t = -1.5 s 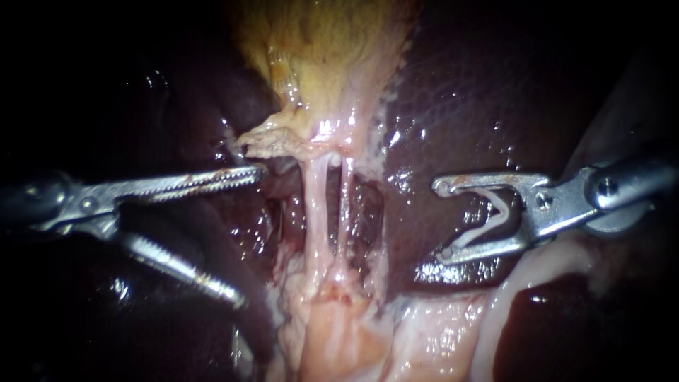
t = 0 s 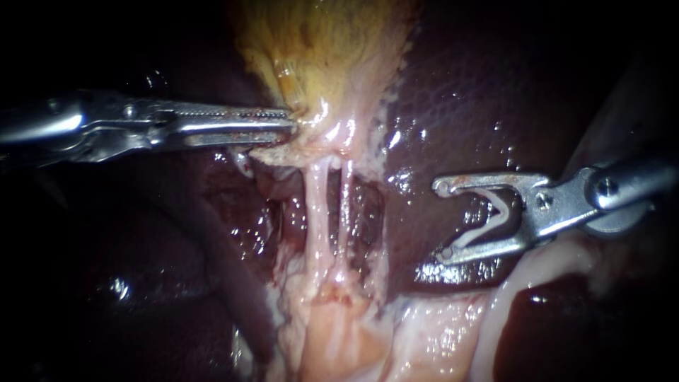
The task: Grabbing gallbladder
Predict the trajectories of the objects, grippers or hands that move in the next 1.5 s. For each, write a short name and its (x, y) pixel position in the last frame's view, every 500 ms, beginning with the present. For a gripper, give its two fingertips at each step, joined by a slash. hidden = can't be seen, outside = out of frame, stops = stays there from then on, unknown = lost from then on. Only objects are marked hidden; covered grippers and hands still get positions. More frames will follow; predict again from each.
yellow-green gallbladder: (329, 72) (315, 65) (304, 56) (301, 54)
left gripper: (295, 115)/(289, 136) (266, 90)/(263, 110) (239, 59)/(238, 81) (236, 55)/(234, 77)

